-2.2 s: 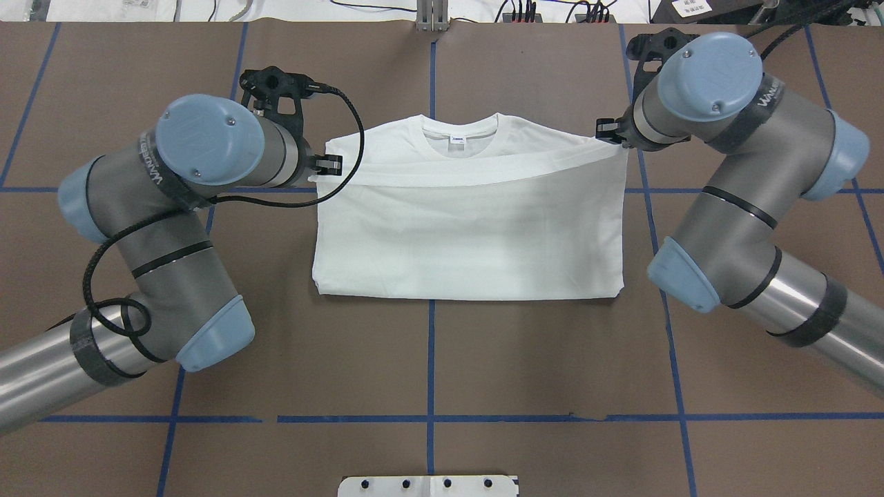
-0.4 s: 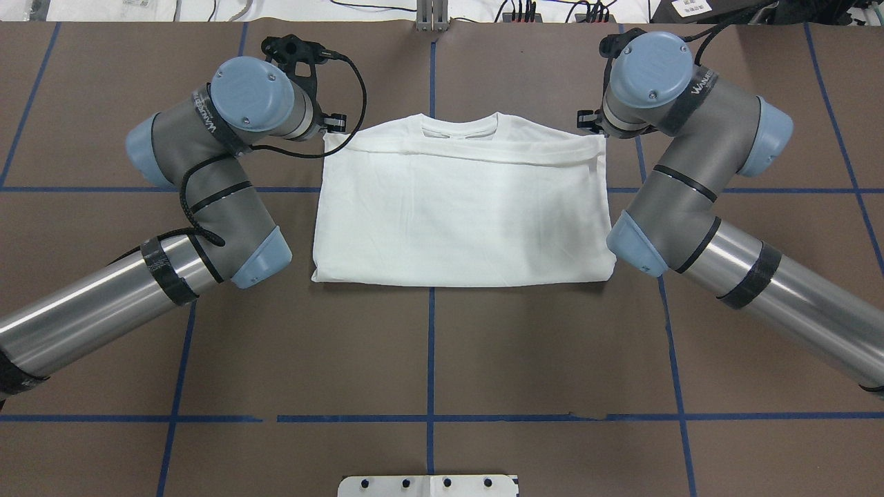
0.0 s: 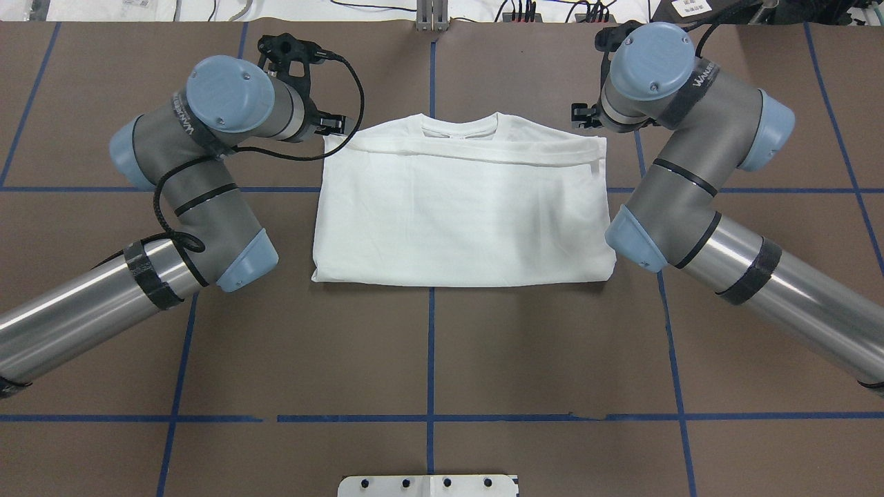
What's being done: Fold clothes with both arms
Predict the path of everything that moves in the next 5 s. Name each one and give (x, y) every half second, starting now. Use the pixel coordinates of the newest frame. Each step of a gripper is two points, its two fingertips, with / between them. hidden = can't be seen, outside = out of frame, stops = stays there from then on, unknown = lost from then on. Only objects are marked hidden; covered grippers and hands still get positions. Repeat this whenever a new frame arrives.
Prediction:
white T-shirt: (463, 206) (463, 206) (463, 206) (463, 206) (453, 204) (408, 196) (378, 178) (364, 166) stops
robot's left gripper: (298, 124)/(339, 130) (283, 194)/(331, 201) (303, 263)/(351, 266) (319, 271)/(345, 272) (324, 260)/(326, 260) (249, 174)/(251, 175) (231, 96)/(233, 97) (244, 71)/(249, 72) (222, 70)/(263, 81) stops
robot's right gripper: (589, 127)/(631, 125) (585, 126)/(638, 123) (586, 127)/(639, 124) (585, 127)/(639, 124) (584, 127)/(637, 124) (578, 134)/(632, 131) (569, 140)/(622, 137) (530, 156)/(581, 158) (469, 188)/(517, 202) (452, 218)/(493, 237) (455, 226)/(492, 244)

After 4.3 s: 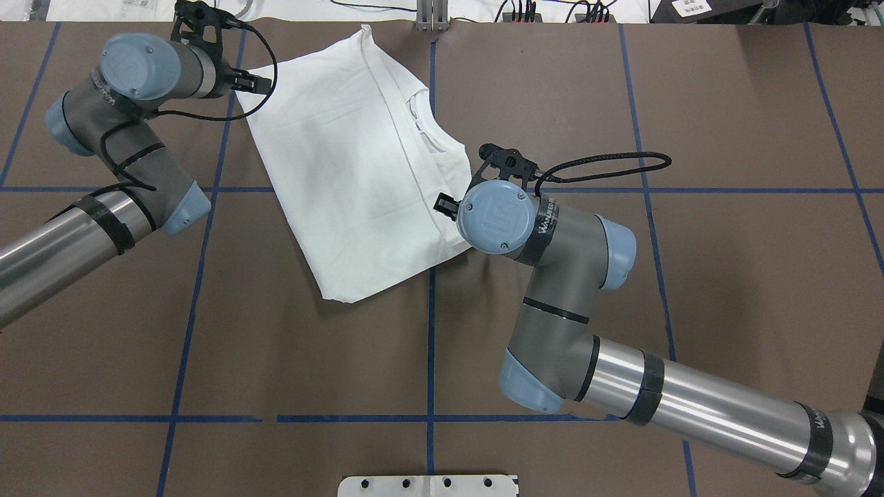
white T-shirt: (360, 164) (360, 164) (360, 164) (377, 178) (396, 195) (414, 235) (418, 242) stops
robot's right gripper: (453, 211)/(496, 230) (454, 226)/(493, 244) (458, 227)/(485, 239) (472, 231)/(474, 232) (513, 251)/(515, 252) (501, 331)/(504, 332) (486, 335)/(513, 341) (473, 265)/(529, 271) (449, 233)/(500, 234) (454, 242)/(503, 239) (463, 249)/(511, 243)

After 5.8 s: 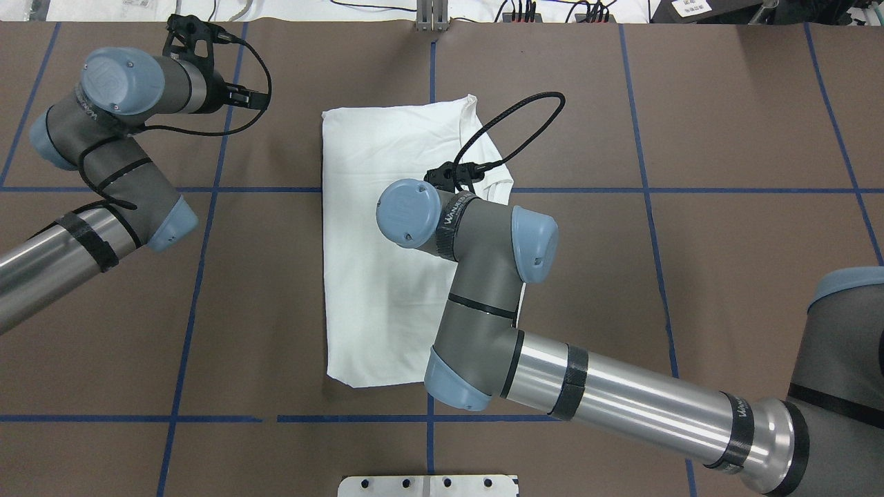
white T-shirt: (420, 243) (420, 243) (421, 243) (428, 246) (434, 249) stops
robot's left gripper: (216, 87)/(262, 99) (216, 87)/(262, 99) (216, 87)/(262, 99) (216, 87)/(262, 100) (217, 88)/(262, 100) (216, 89)/(261, 101) (223, 93)/(268, 104) (229, 146)/(273, 151) (260, 272)/(306, 269) (310, 355)/(361, 346) (331, 374)/(378, 365)
robot's right gripper: (464, 250)/(512, 244) (462, 250)/(510, 244) (465, 252)/(512, 246) (483, 257)/(530, 248) (526, 257)/(574, 244) (570, 255)/(619, 240) (552, 250)/(605, 237) (582, 269)/(635, 265) (631, 299)/(680, 305) (610, 319)/(661, 329) (593, 320)/(645, 331)

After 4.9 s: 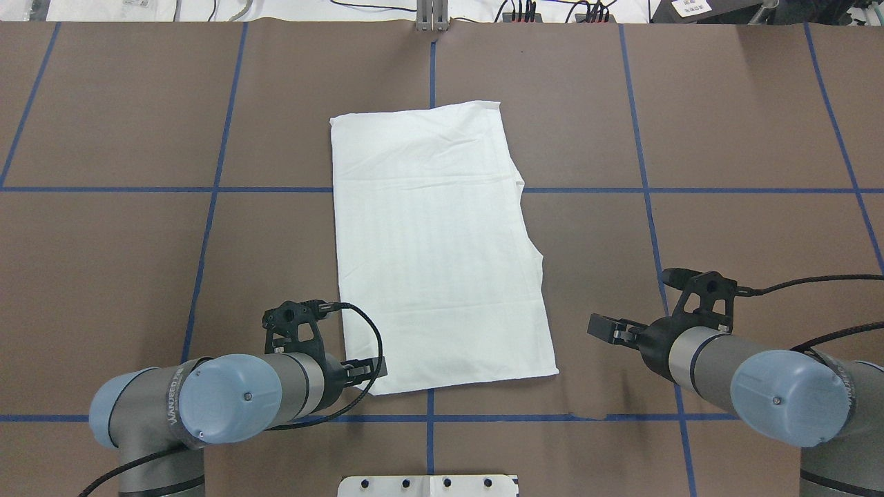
robot's left gripper: (329, 376)/(378, 366) (332, 369)/(379, 360) (340, 368)/(385, 360) (350, 367)/(384, 360) (358, 365)/(378, 361) (367, 362)/(368, 362) stops
robot's right gripper: (594, 320)/(646, 331) (593, 320)/(644, 331) (593, 321)/(644, 331) (593, 321)/(644, 331) (590, 325)/(642, 335) (561, 335)/(607, 356) (502, 345)/(543, 377) (500, 347)/(539, 380) (499, 346)/(532, 377) (503, 351)/(511, 358) (503, 344)/(505, 347)

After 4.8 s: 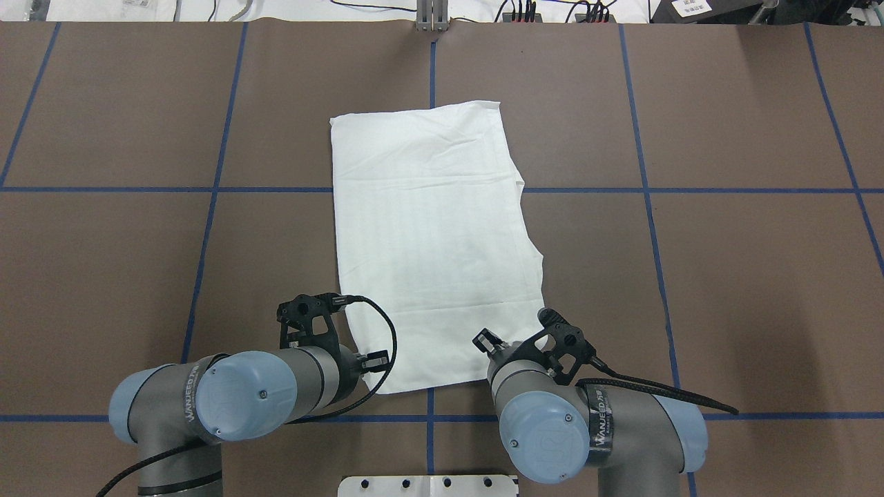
white T-shirt: (437, 250) (438, 263) (447, 313) (445, 291) (441, 280) (442, 270) (441, 265) (440, 261) stops
robot's left gripper: (370, 361)/(371, 360) (372, 363)/(374, 363) (349, 379)/(351, 378) (351, 313)/(353, 313) (353, 236)/(354, 235) (360, 204)/(362, 204) (354, 200)/(364, 200) (332, 198)/(378, 198) (322, 208)/(372, 208) (327, 218)/(377, 221) (302, 177)/(351, 190)
robot's right gripper: (501, 348)/(503, 350) (512, 347)/(515, 349) (531, 390)/(534, 393) (504, 341)/(507, 343) (503, 275)/(506, 277) (510, 222)/(513, 224) (492, 209)/(499, 213) (481, 200)/(507, 214) (470, 194)/(518, 216) (472, 196)/(521, 218) (465, 197)/(514, 214)

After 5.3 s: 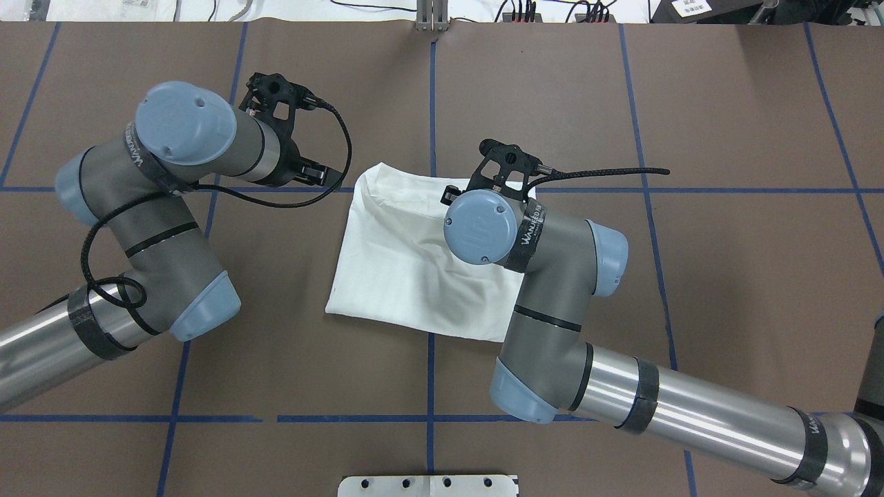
white T-shirt: (439, 257) (439, 257) (441, 256) (457, 243) (457, 243) (457, 243) (458, 243) (470, 230) (475, 224) (479, 218) (482, 214)
robot's left gripper: (285, 166)/(334, 181) (281, 164)/(330, 180) (280, 164)/(329, 180) (276, 167)/(325, 183) (273, 169)/(321, 185) (272, 169)/(320, 185) (272, 169)/(320, 185) (272, 169)/(320, 185) (272, 168)/(321, 184) (262, 169)/(311, 185) (147, 163)/(198, 186)
robot's right gripper: (468, 199)/(511, 217) (482, 209)/(510, 224) (498, 210)/(500, 212) (516, 192)/(523, 196) (463, 170)/(501, 186) (429, 211)/(478, 223) (438, 238)/(487, 243) (474, 203)/(521, 203) (495, 157)/(542, 157) (504, 129)/(554, 129) (640, 126)/(694, 119)

